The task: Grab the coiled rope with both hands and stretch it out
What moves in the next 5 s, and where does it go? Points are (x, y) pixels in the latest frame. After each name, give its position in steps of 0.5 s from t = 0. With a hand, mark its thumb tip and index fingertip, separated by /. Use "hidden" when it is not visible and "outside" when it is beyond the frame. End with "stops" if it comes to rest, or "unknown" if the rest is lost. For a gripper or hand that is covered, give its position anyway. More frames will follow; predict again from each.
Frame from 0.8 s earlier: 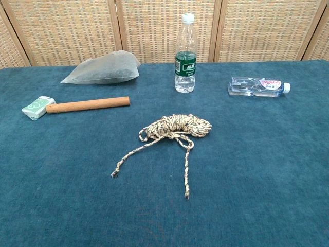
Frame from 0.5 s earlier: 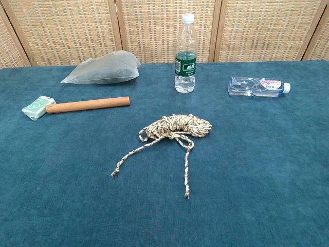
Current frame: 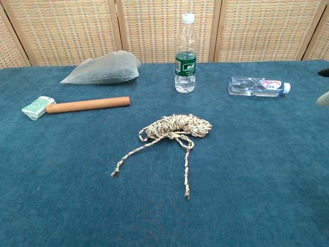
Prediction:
left robot hand: outside outside outside outside outside outside outside outside (0, 123)/(25, 89) (65, 150)/(93, 129) (98, 163)/(120, 150)
right robot hand: (328, 135)/(318, 102) (230, 188)/(196, 163) (205, 190)/(179, 174) (190, 192)/(170, 182) (187, 192)/(171, 183) (182, 188)/(173, 184) (176, 184)/(174, 183) (183, 174)/(181, 174) (197, 164)/(195, 163) (204, 160)/(202, 160) (209, 154)/(207, 154)

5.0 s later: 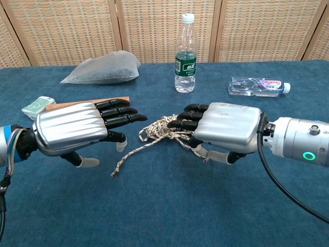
coiled beige rope: (174, 132) (174, 132) (174, 132) (174, 132) (174, 132) (174, 131) (171, 130) (167, 131) (169, 132) stops
left robot hand: (98, 163)/(120, 150) (109, 169)/(124, 163) (113, 170)/(121, 167) (117, 172)/(120, 171) (117, 171)/(120, 170) (106, 160)/(109, 158) (78, 139)/(81, 137) (49, 125)/(52, 123) (25, 119)/(28, 116) (18, 117)/(21, 115) (11, 120)/(41, 79)
right robot hand: (209, 154)/(207, 154) (213, 153)/(211, 152) (216, 153)/(214, 153) (218, 153)/(216, 153) (220, 153)/(218, 152) (225, 150)/(223, 149) (242, 141)/(239, 140) (271, 127)/(268, 126) (301, 120)/(298, 119) (306, 122)/(304, 121) (317, 125)/(277, 93)

